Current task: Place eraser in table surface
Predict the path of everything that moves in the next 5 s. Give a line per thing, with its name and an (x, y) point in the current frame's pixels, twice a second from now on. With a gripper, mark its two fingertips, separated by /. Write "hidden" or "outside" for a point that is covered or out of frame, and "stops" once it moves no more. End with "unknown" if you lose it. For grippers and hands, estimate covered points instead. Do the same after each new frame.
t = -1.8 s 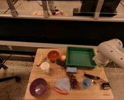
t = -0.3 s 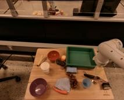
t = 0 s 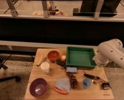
robot's right gripper: (97, 73)/(93, 59) (97, 73)/(93, 59) (97, 73)/(93, 59) (97, 73)/(93, 59) (97, 73)/(93, 59) (95, 74)/(91, 60) (93, 76)/(88, 61) (86, 76)/(82, 61) (79, 76)/(76, 61) (74, 76)/(69, 61) (70, 76)/(66, 61)

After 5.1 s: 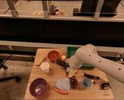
robot's right gripper: (69, 75)/(65, 61) (66, 74)/(62, 60) (64, 72)/(61, 58) (63, 71)/(60, 58) (61, 70)/(58, 58) (61, 68)/(58, 56) (61, 68)/(58, 56) (60, 69)/(57, 58) (59, 70)/(56, 58) (58, 69)/(55, 58) (56, 67)/(54, 61)

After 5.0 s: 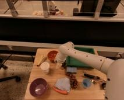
black eraser: (61, 63) (61, 63) (61, 62) (61, 62) (61, 61) (60, 63) (59, 67) (58, 71) (57, 72) (56, 73) (56, 75)
robot's right gripper: (56, 67)/(54, 61) (56, 64)/(56, 63) (57, 63)/(57, 62) (57, 62)/(57, 61) (56, 62)/(56, 61) (55, 64)/(55, 63) (55, 68)/(55, 67) (54, 71)/(53, 70) (52, 73)/(52, 72) (51, 74)/(51, 73) (52, 76)/(51, 75)

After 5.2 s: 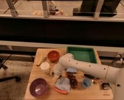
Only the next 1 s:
black eraser: (57, 75) (56, 76) (54, 80)
robot's right gripper: (52, 79)/(50, 74) (53, 82)/(49, 72) (53, 82)/(49, 72)

